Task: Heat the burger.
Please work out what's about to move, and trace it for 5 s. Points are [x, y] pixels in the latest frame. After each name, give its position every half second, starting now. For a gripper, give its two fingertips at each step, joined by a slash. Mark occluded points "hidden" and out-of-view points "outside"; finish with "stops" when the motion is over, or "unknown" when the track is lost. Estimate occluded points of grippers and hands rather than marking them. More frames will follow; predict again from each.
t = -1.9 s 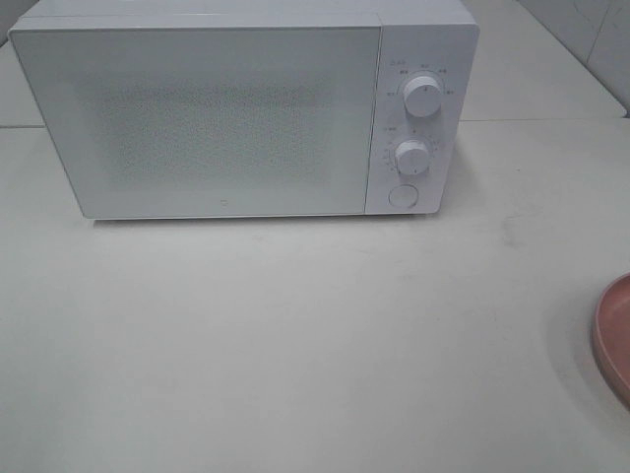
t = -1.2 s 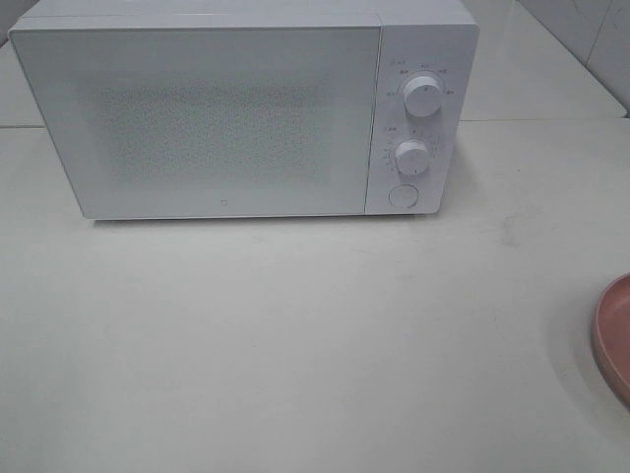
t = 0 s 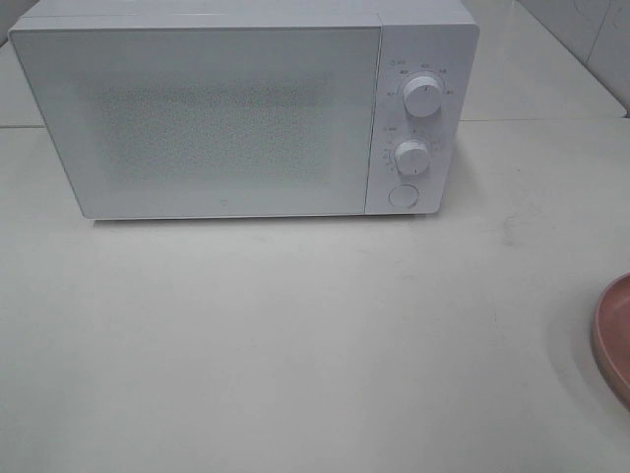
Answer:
black robot gripper: outside outside [606, 102]/[606, 118] [553, 119]/[558, 146] [506, 151]/[514, 178] [465, 193]/[472, 212] [433, 224]/[442, 235] [444, 211]/[457, 218] [478, 214]/[485, 223] [478, 228]/[482, 238] [457, 226]/[461, 235]

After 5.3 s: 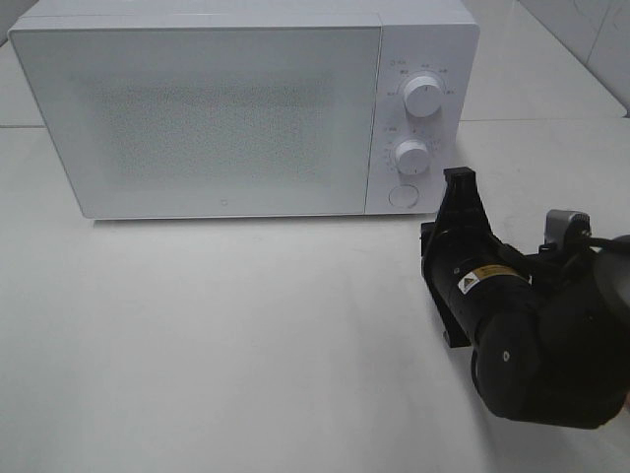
white microwave door: [209, 122] [209, 122] [209, 122] [209, 122] [208, 124] [206, 138] [173, 177] [138, 212] stops
black robot gripper: [445, 225]/[448, 234] [427, 205]/[429, 212] [415, 197]/[418, 203] [410, 194]/[413, 201] [405, 193]/[408, 199] [402, 191]/[405, 197] [402, 191]/[405, 197] [403, 191]/[405, 197] [406, 192]/[409, 199] [414, 206]/[417, 213] [420, 247]/[426, 253]

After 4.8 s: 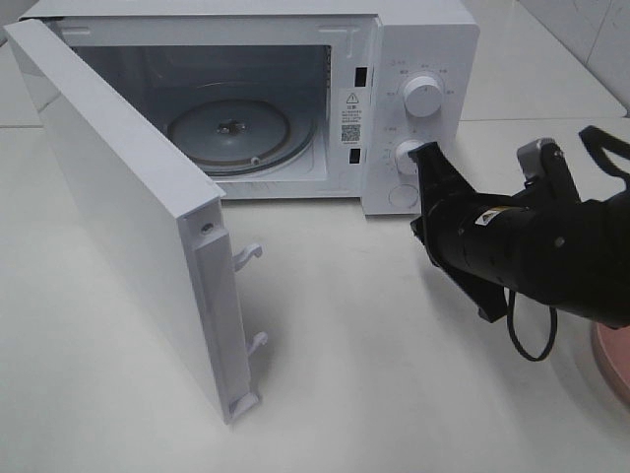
black robot gripper: [414, 223]/[418, 231] [428, 284]/[438, 287] [484, 311]/[497, 309] [532, 306]/[547, 302] [553, 304]/[575, 298] [559, 318]/[589, 304] [565, 333]/[602, 309] [555, 391]/[604, 364] [568, 387]/[610, 363] [601, 380]/[618, 369] [628, 373]/[628, 364]

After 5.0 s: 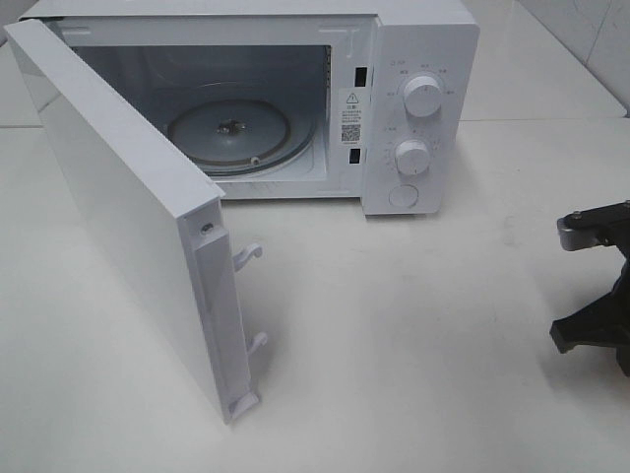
pink plate: hidden hidden hidden [628, 301] [628, 296] [609, 305] [557, 316] [513, 317] [478, 301] [452, 277] [446, 253]
burger: hidden hidden hidden hidden hidden [613, 266] [566, 274] [513, 268] [465, 249] [432, 224] [424, 202]
black robot gripper: [628, 373]/[628, 364] [628, 371]/[628, 359] [628, 366]/[628, 352] [628, 360]/[628, 345] [628, 364]/[628, 344] [624, 372]/[626, 348] [603, 379]/[608, 353] [570, 371]/[575, 344] [533, 348]/[536, 321] [506, 317]/[508, 293] [501, 290]/[504, 268]

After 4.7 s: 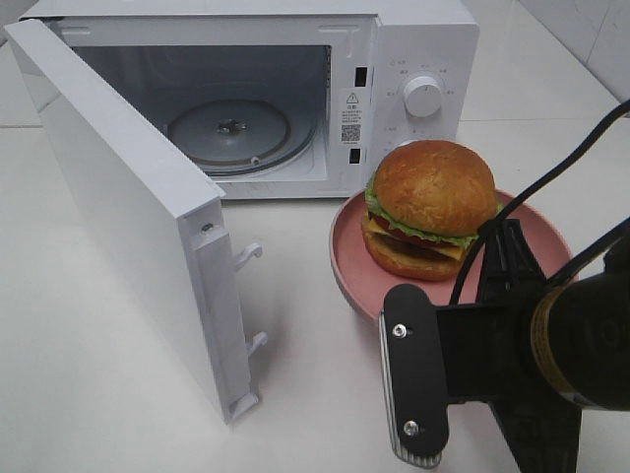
pink plate: [451, 261] [443, 247] [436, 232] [412, 240] [385, 254] [372, 247] [363, 236] [349, 222] [325, 205] [300, 191] [273, 184]
burger: [430, 210] [420, 196] [410, 182] [385, 192] [357, 208] [344, 202] [335, 190] [322, 177] [302, 162] [279, 150] [253, 146]
black robot gripper: [503, 299]/[506, 276] [499, 284]/[503, 262] [496, 270]/[500, 248] [486, 276]/[491, 255] [475, 287]/[480, 268] [466, 281]/[472, 261] [458, 269]/[464, 249] [440, 253]/[446, 234] [407, 231]/[413, 213] [374, 214]/[380, 197] [340, 203]/[346, 186]

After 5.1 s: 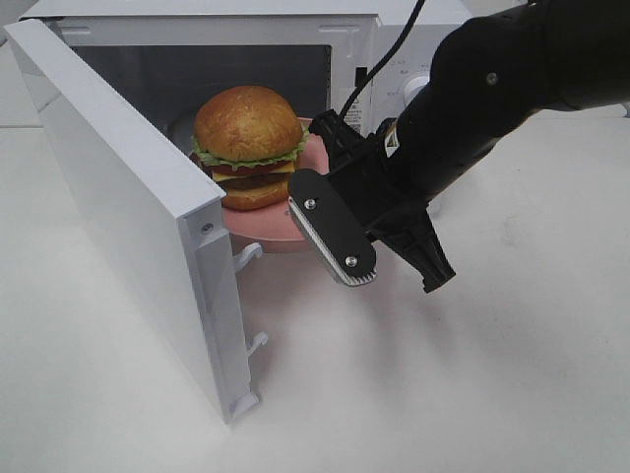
pink plate: [268, 184] [254, 179] [242, 160] [230, 144] [223, 137] stops
burger: [248, 148] [234, 146] [221, 130] [210, 115] [202, 104] stops
black robot gripper: [334, 202]/[340, 185] [313, 194]/[319, 178] [295, 176]/[300, 161] [279, 162]/[283, 148] [266, 156]/[271, 142] [258, 155]/[262, 141] [254, 159]/[258, 142] [252, 168]/[256, 143] [254, 180]/[258, 144] [272, 203]/[275, 145] [289, 225]/[292, 146]

